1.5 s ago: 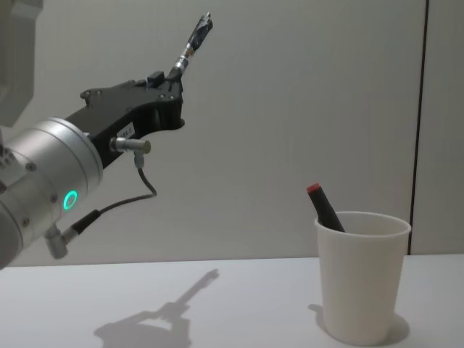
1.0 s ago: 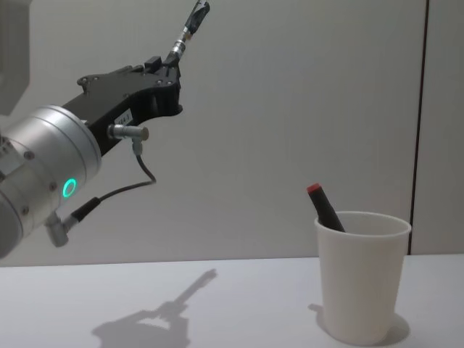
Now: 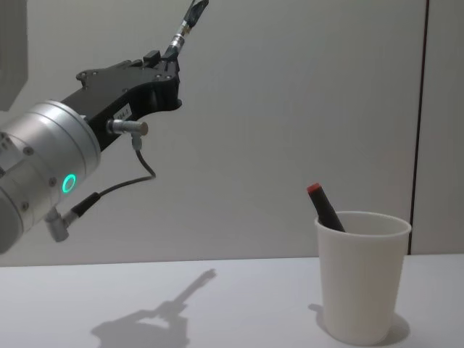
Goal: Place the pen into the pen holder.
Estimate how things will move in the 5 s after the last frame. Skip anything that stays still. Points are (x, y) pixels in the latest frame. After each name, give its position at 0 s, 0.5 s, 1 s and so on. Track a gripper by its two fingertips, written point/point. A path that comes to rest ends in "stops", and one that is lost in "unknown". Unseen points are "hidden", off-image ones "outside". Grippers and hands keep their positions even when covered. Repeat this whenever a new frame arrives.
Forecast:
black retractable pen: (181, 35) (187, 32) (193, 29) (211, 19) (227, 11) (231, 9) stops
left gripper: (157, 54)/(173, 52) (163, 51)/(178, 49) (169, 48)/(184, 46) (185, 38)/(200, 38) (199, 28)/(215, 29) (204, 25)/(218, 27) stops
right gripper: outside outside outside outside (429, 0)/(420, 0) (412, 0)/(402, 0) (359, 0)/(349, 0) (312, 1)/(302, 0) (289, 13)/(277, 0) (270, 24)/(257, 0) (272, 28)/(254, 0)

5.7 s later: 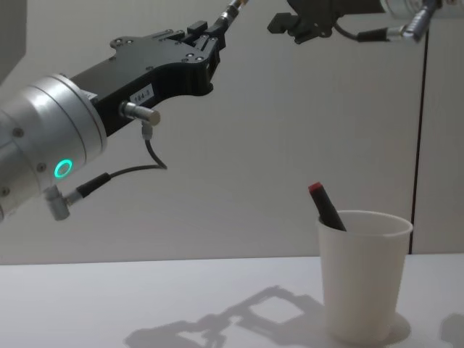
black retractable pen: (232, 9) (232, 9) (232, 9) (232, 10) (233, 10) (233, 10) (238, 10) (263, 6) (324, 0) (376, 0) (397, 5)
left gripper: (205, 25)/(220, 26) (205, 25)/(220, 26) (205, 25)/(220, 26) (205, 25)/(220, 26) (206, 25)/(220, 27) (204, 25)/(223, 28) (191, 23)/(237, 32) (181, 22)/(249, 35) stops
right gripper: (270, 26)/(248, 0) (265, 28)/(241, 0) (257, 21)/(240, 0) (253, 14)/(240, 0) (250, 7)/(240, 0) (247, 2)/(240, 0) (250, 2)/(243, 0) (275, 0)/(268, 0) (334, 0)/(327, 0) (384, 0)/(375, 0) (401, 0)/(392, 0)

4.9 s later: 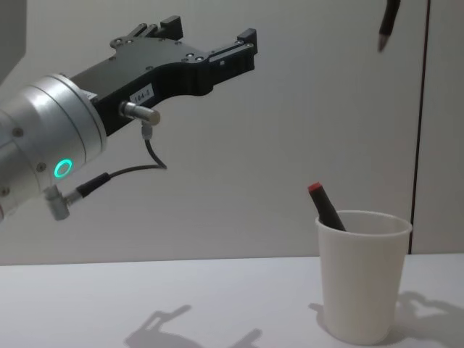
black retractable pen: (398, 0) (394, 27) (381, 82) (356, 124) (354, 157) (354, 217) (355, 258) (353, 261) stops
left gripper: (178, 22)/(251, 36) (178, 22)/(251, 36) (178, 22)/(251, 36) (178, 22)/(251, 36) (178, 22)/(251, 36) (178, 22)/(251, 36) (178, 22)/(251, 36) (178, 22)/(251, 36) (178, 22)/(251, 36) (178, 30)/(250, 44) (174, 98)/(243, 115)
right gripper: (402, 0)/(394, 0) (397, 0)/(388, 0) (381, 57)/(370, 56) (356, 102)/(345, 100) (351, 135)/(341, 132) (354, 151)/(339, 147) (364, 148)/(340, 144) (381, 122)/(345, 119) (446, 77)/(405, 73) (463, 63)/(438, 58) (461, 127)/(421, 116)

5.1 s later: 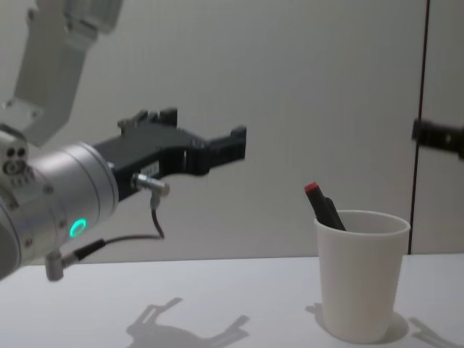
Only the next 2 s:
left gripper: (173, 114)/(241, 133) (165, 149)/(231, 171) stops
right gripper: (460, 143)/(416, 130) (407, 198)/(399, 189) stops

